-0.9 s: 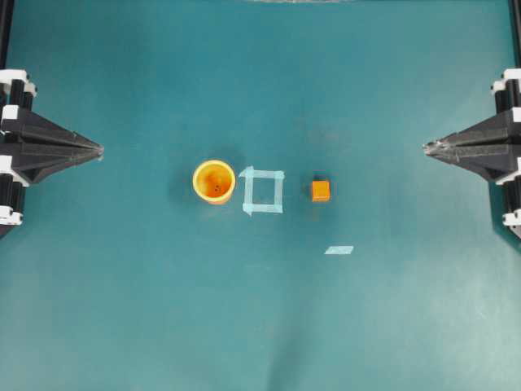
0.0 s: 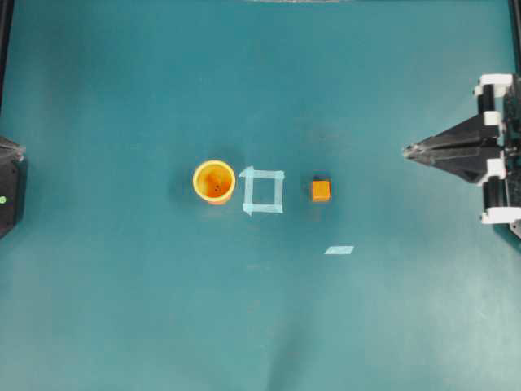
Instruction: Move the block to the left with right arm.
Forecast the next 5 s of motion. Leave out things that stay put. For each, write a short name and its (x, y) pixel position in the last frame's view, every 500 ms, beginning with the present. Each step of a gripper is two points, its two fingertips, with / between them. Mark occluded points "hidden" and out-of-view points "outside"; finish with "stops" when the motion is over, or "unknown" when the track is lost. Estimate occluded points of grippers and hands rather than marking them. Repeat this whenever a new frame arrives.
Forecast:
small orange block: (321, 191) (321, 191) (321, 191) (321, 190) (319, 175) (256, 140) (141, 130) (94, 172) (83, 167) (80, 160) (79, 159)
robot's left gripper: (0, 148)/outside outside outside outside outside outside outside outside outside stops
robot's right gripper: (412, 169)/(411, 142) (360, 194)/(359, 140) (316, 208)/(316, 161) (319, 215)/(318, 167) (313, 197)/(313, 160) (243, 164)/(244, 119) (128, 151)/(130, 106) (81, 194)/(81, 150) (68, 180)/(69, 135) stops

